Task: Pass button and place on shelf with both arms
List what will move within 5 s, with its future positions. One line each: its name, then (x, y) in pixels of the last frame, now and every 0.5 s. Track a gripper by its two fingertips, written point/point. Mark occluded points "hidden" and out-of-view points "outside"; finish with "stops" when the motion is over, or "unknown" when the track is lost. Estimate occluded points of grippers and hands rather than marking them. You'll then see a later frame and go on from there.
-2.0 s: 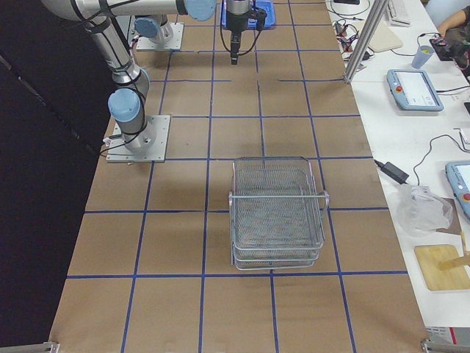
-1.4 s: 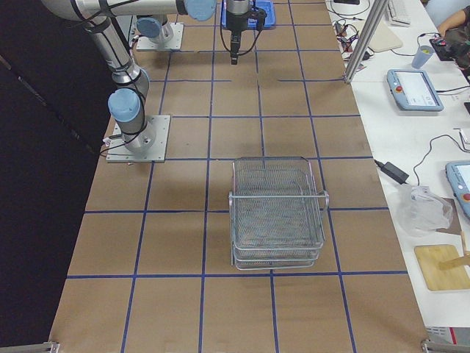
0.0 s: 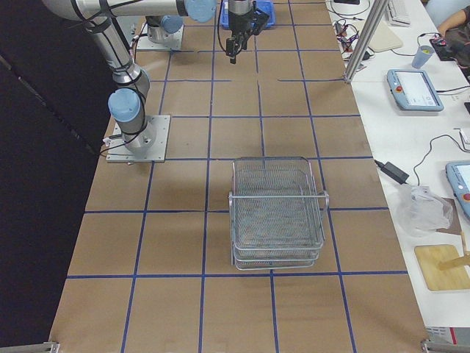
robot's left gripper: outside outside (267, 8)/(254, 7) (266, 12)/(255, 11) (265, 10)/(258, 10) (268, 4)/(261, 4) (271, 6)/(264, 5) (266, 13)/(258, 11) (257, 14)/(249, 13) (255, 18)/(246, 16) (255, 19)/(246, 18)
robot's right gripper: (244, 50)/(233, 63) (248, 51)/(232, 61) (248, 52)/(231, 61) (249, 49)/(229, 57) (248, 47)/(227, 52) (247, 45)/(226, 49) (249, 44)/(227, 46) (253, 45)/(231, 46) (263, 42)/(241, 42) (259, 34)/(238, 34) (257, 31)/(236, 30)

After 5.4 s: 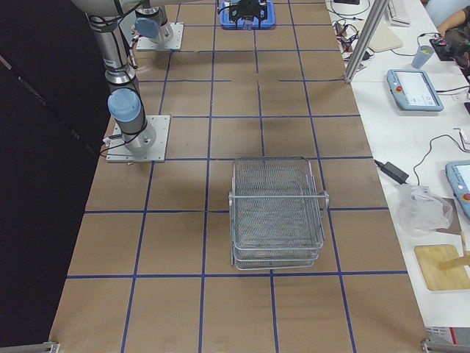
red-capped push button: (248, 24) (245, 23) (243, 23) (243, 22) (243, 22) (243, 22) (243, 21) (245, 24) (257, 48) (265, 76) (267, 111)
robot's left gripper: (255, 19)/(246, 18) (251, 19)/(242, 18) (250, 19)/(241, 18) (250, 19)/(241, 17) (250, 18)/(241, 17) (250, 18)/(241, 16) (250, 16)/(240, 15) (257, 11)/(238, 8) (251, 2)/(234, 2) outside outside
robot's right gripper: (258, 29)/(238, 29) (260, 26)/(240, 26) (259, 26)/(238, 26) (254, 25)/(234, 25) (252, 26)/(231, 25) (250, 26)/(233, 26) (246, 27)/(237, 26) (248, 28)/(239, 28) (262, 45)/(252, 47) (270, 78)/(261, 82) (272, 113)/(265, 119)

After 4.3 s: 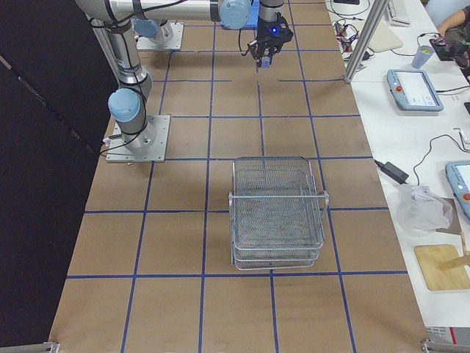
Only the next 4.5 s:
red-capped push button: (264, 61) (267, 96) (270, 128) (276, 149) (283, 171) stops
robot's right gripper: (268, 64)/(259, 67) (270, 96)/(262, 101) (276, 139)/(272, 147) (283, 162)/(280, 171) (290, 168)/(289, 178) (284, 151)/(281, 171) (271, 103)/(267, 121) (257, 59)/(253, 74) (242, 50)/(240, 64) (240, 47)/(239, 62)

